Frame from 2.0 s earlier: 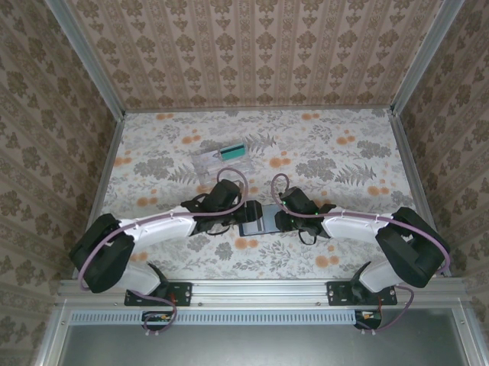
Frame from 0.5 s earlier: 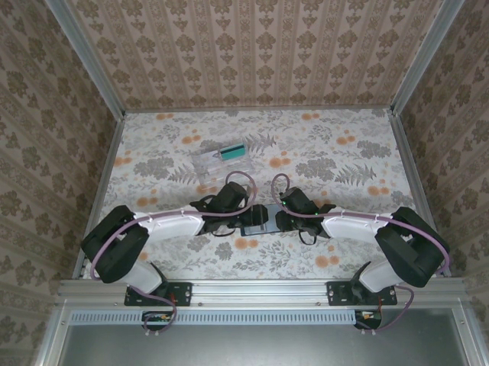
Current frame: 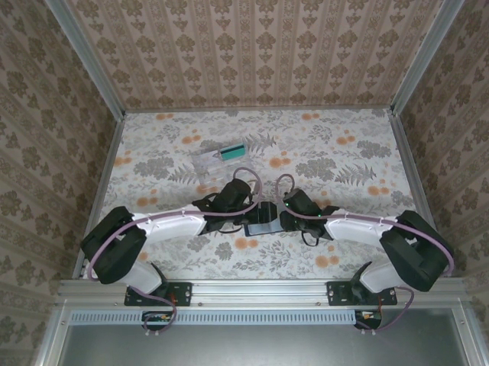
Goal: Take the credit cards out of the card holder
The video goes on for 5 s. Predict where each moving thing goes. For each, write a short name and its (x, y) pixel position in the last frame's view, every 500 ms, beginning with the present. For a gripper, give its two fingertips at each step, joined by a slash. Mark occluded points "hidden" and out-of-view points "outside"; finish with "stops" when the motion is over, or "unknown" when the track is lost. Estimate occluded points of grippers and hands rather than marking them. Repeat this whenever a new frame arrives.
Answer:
robot's left gripper: (259, 214)/(275, 213) (266, 212)/(282, 211) (245, 213)/(258, 210) (251, 217)/(263, 214) (253, 219)/(266, 216) (256, 218)/(268, 215) (262, 218)/(274, 216) (264, 219)/(276, 216) (258, 218)/(271, 215) (253, 222)/(267, 219) (254, 221)/(267, 219)

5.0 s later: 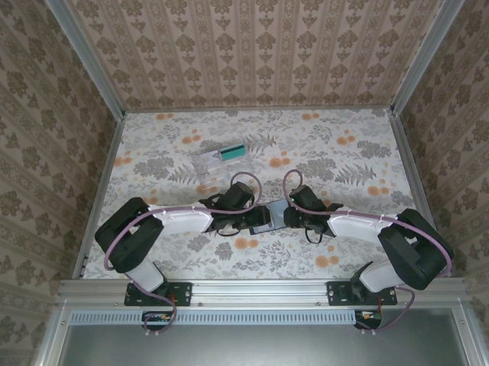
dark blue card holder: (271, 217) (271, 216) (271, 216) (273, 215) (272, 215) (268, 215) (264, 216) (263, 217) (262, 217) stops
white patterned credit card: (264, 217) (265, 217) (270, 215) (275, 214) (277, 213) (273, 213) (269, 213) (267, 214) (266, 214) stops
robot's left gripper: (254, 221)/(267, 219) (257, 219)/(271, 216) (272, 211)/(284, 209) (273, 211)/(285, 209) (259, 216)/(271, 213) (259, 214)/(271, 211) (260, 215)/(272, 212) (262, 215)/(272, 213) (262, 215)/(267, 214) (260, 215)/(266, 213) (254, 217)/(260, 215)
robot's right gripper: (287, 217)/(295, 217) (287, 217)/(295, 217) (287, 217)/(295, 217) (299, 215)/(308, 216) (291, 215)/(295, 215) (284, 215)/(286, 215) (281, 216)/(284, 216) (280, 217)/(283, 217) (279, 217)/(282, 217) (277, 214)/(281, 214) (276, 212)/(279, 212)

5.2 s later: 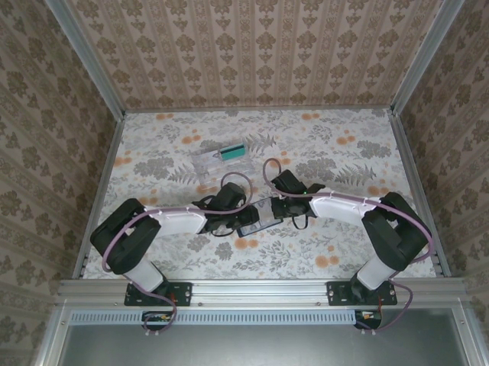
robot's left gripper: (250, 219)/(256, 217) (249, 219)/(255, 217) (249, 218)/(253, 217) (248, 219)/(252, 217) (251, 218)/(252, 217) (248, 219)/(248, 219) (243, 218)/(245, 218) (247, 217)/(250, 215) (249, 217)/(252, 216) stops
robot's right gripper: (276, 210)/(279, 209) (272, 209)/(274, 209) (266, 210)/(268, 210) stops

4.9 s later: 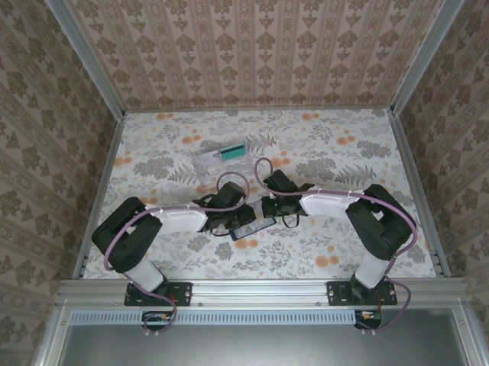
white patterned credit card: (255, 215) (254, 215) (248, 218) (239, 219) (227, 200) hidden hidden hidden (211, 164) (210, 162) (209, 160)
robot's left gripper: (249, 219)/(252, 218) (251, 218)/(251, 218) (245, 219)/(245, 219) (234, 220)/(234, 220) (223, 209)/(223, 209) (218, 177)/(218, 177) (214, 167)/(214, 167) (208, 159)/(208, 159) (205, 158)/(205, 158) (206, 159)/(206, 159) (202, 150)/(204, 157)
robot's right gripper: (266, 210)/(267, 210) (266, 210)/(267, 210) (266, 210)/(267, 210) (266, 210)/(267, 210) (265, 204)/(270, 203) (265, 202)/(288, 196) (275, 197)/(300, 193) stops

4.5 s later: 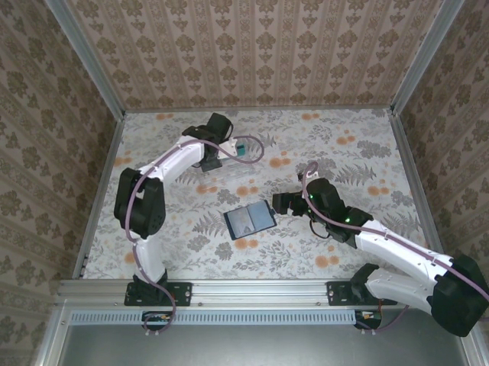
robot's left gripper: (206, 159)/(206, 159) (202, 150)/(204, 157) (201, 145)/(204, 153) (187, 160)/(208, 167) (212, 219)/(226, 213) (230, 222)/(241, 216) (231, 222)/(241, 216) (240, 220)/(250, 215) (235, 216)/(246, 212) (231, 223)/(243, 219) (233, 224)/(245, 220)
robot's right gripper: (276, 196)/(300, 193) (275, 197)/(300, 194) (275, 197)/(300, 194) (272, 205)/(287, 202) (264, 217)/(272, 215) (261, 226)/(269, 224) (262, 226)/(269, 224) (262, 225)/(270, 223) (266, 224)/(274, 222) stops

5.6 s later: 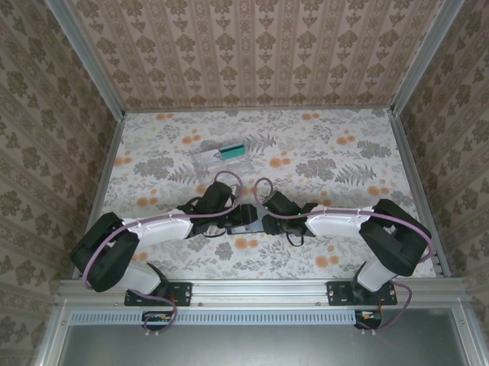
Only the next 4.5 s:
robot's left gripper: (245, 219)/(256, 216) (255, 212)/(266, 210) (245, 215)/(253, 213) (245, 219)/(252, 217) (248, 218)/(250, 217) (248, 218)/(248, 218) (236, 216)/(236, 216) (239, 221)/(243, 219) (245, 219)/(245, 219) (228, 218)/(228, 218)
robot's right gripper: (267, 224)/(275, 222) (279, 219)/(289, 218) (268, 213)/(270, 213) (266, 215)/(267, 215) stops

